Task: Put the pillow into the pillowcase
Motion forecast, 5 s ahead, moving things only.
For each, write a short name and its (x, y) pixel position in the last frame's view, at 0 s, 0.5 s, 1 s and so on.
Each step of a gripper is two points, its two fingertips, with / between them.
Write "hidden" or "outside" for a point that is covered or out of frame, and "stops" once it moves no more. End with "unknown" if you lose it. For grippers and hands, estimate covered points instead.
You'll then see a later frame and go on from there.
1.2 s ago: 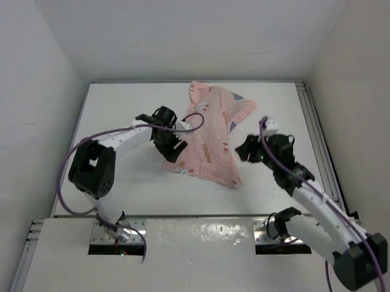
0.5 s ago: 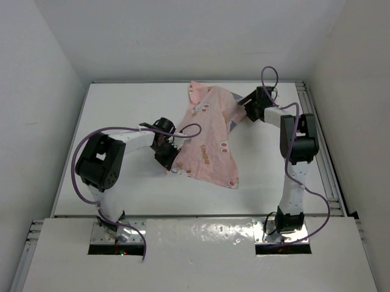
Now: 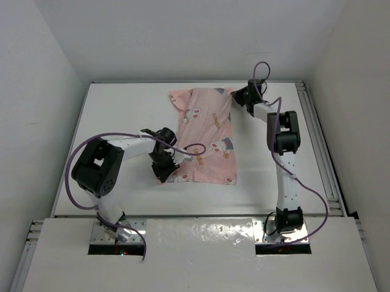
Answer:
robot's left gripper: (163, 181)/(164, 183) (172, 124)/(182, 137) (169, 110)/(181, 111) (169, 100)/(180, 99) (173, 98)/(174, 98) (171, 91)/(172, 91) (169, 89)/(172, 90) (156, 81)/(169, 84) (125, 75)/(146, 83) (108, 104)/(130, 111) (111, 105)/(134, 110)
robot's right gripper: (233, 93)/(234, 94) (238, 94)/(248, 106) (233, 145)/(247, 151) (230, 173)/(248, 178) (238, 176)/(239, 176) (247, 177)/(248, 177) (243, 177)/(246, 178) (248, 153)/(264, 164) (285, 126)/(304, 141) (291, 136)/(311, 150) (296, 135)/(316, 150)

